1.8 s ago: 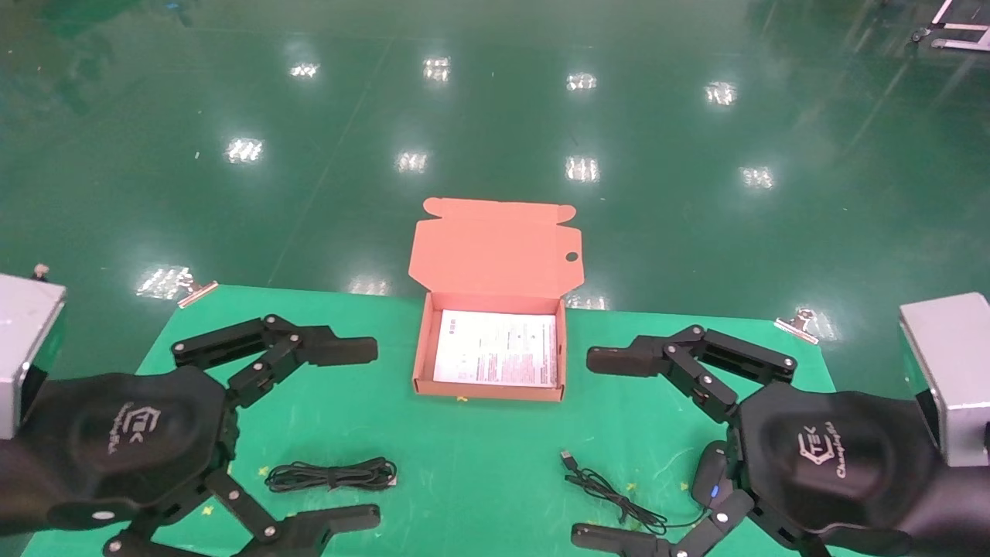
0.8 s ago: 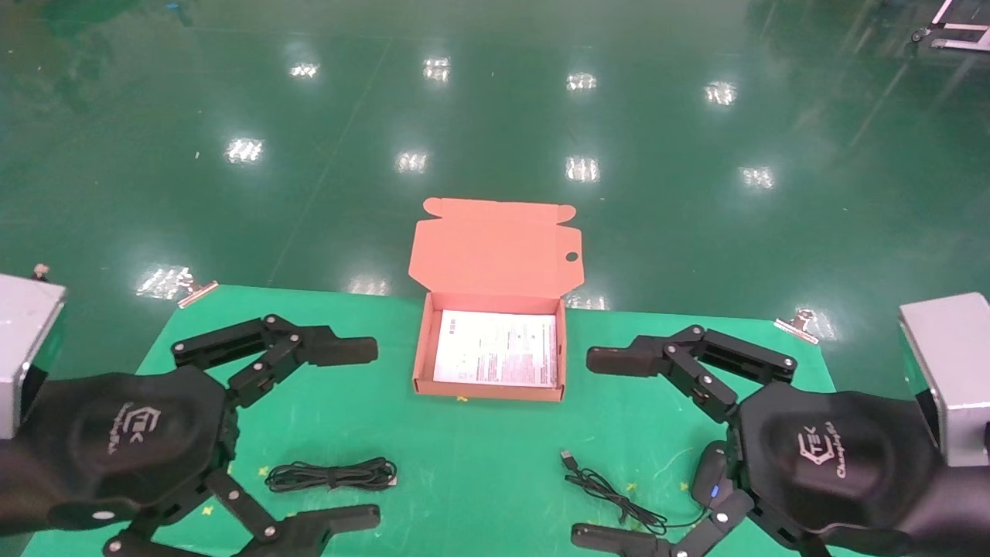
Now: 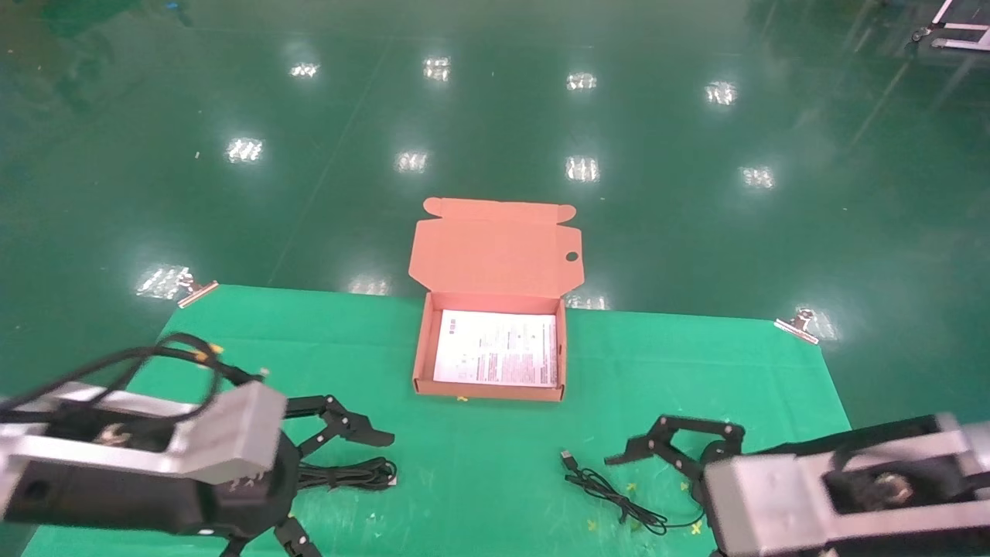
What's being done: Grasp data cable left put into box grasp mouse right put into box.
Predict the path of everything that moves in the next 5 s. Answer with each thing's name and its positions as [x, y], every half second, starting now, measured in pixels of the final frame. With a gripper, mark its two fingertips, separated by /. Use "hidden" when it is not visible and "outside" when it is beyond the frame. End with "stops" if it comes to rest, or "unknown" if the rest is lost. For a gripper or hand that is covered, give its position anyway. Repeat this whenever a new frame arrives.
black bundled data cable: [331, 475] [331, 475] [331, 475] [331, 475] [331, 475] [331, 475] [333, 473] [334, 471] [335, 464] [333, 460] [322, 354]
black wired mouse: [715, 475] [715, 475] [715, 475] [715, 475] [715, 475] [715, 475] [715, 475] [715, 475] [715, 475] [715, 473] [725, 422]
robot's left gripper: outside/[384, 453] [317, 542]/[339, 461] [311, 538]/[328, 468] [328, 536]/[333, 472] [328, 521]/[327, 462] [322, 504]/[324, 446] [324, 499]/[326, 444] [327, 493]/[328, 452] [329, 482]/[329, 465] [328, 472]/[328, 464] [320, 384]/[321, 377]
robot's right gripper: outside/[611, 483] outside/[650, 504] outside/[655, 500] outside/[641, 494] [643, 555]/[629, 488] [640, 539]/[629, 476] [641, 536]/[630, 474] [637, 528]/[629, 481] [632, 515]/[628, 495] [631, 504]/[630, 499] [656, 380]/[657, 377]

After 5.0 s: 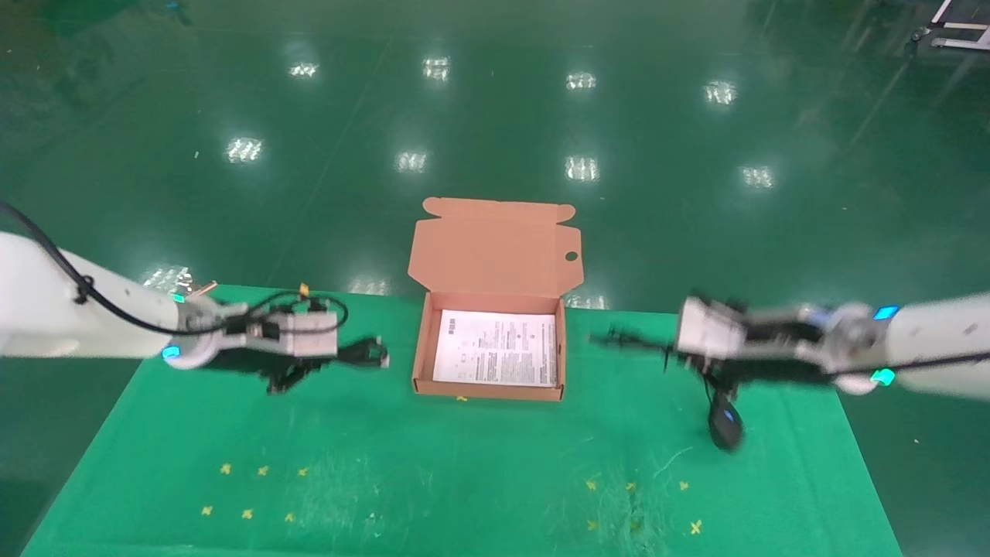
black bundled data cable: [322, 354] [367, 213] [382, 132] [340, 150] [301, 168] [279, 185] [280, 184] [289, 190] [334, 221] [379, 252] [430, 286]
black wired mouse: [725, 422] [622, 210] [507, 187] [491, 212] [481, 246] [485, 309] [458, 348] [465, 364] stops
robot's left gripper: [320, 384]/[321, 377] [354, 246]/[354, 238] [367, 152]/[365, 143] [340, 146]/[339, 138] [291, 182]/[290, 174] [264, 200]/[263, 192] [263, 201]/[262, 193] [263, 201]/[261, 193] [269, 205]/[268, 197] [332, 247]/[331, 240] [422, 296]/[422, 289]
robot's right gripper: [656, 380]/[657, 377] [613, 164]/[614, 161] [520, 88]/[520, 84] [493, 101]/[494, 97] [473, 155]/[474, 152] [457, 214]/[458, 211] [460, 270]/[461, 267] [489, 332]/[490, 329] [492, 347]/[494, 344] [522, 331]/[528, 319] [586, 324]/[602, 291]

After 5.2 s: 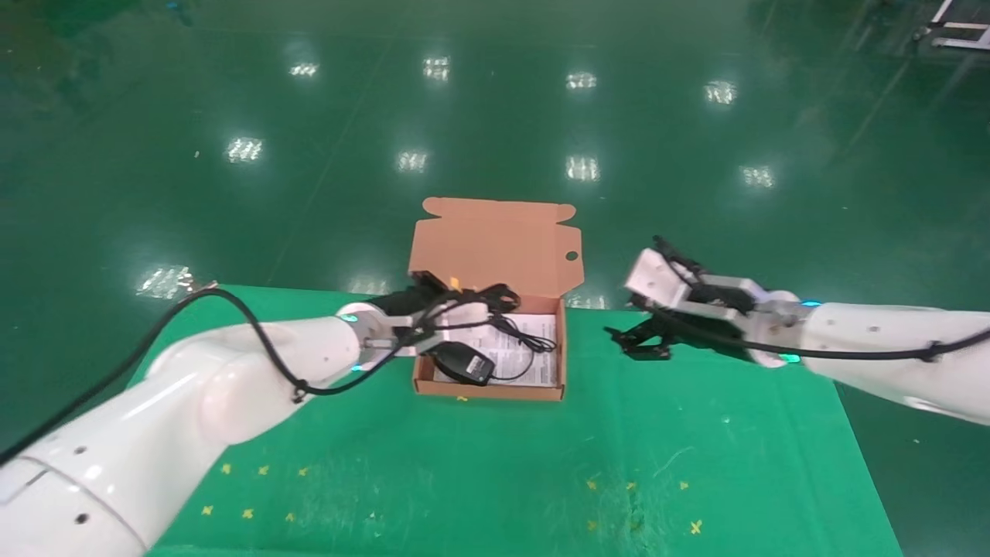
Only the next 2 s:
black bundled data cable: [466, 308] [495, 334] [495, 344] stops
robot's left gripper: [451, 315]/[450, 308] [479, 340]/[479, 333] [479, 341]/[479, 331] [467, 269]/[462, 242] [451, 283]/[431, 238]
robot's right gripper: [609, 324]/[630, 281] [631, 315]/[658, 261] [633, 314]/[660, 259] [629, 275]/[650, 213] [620, 290]/[636, 226]

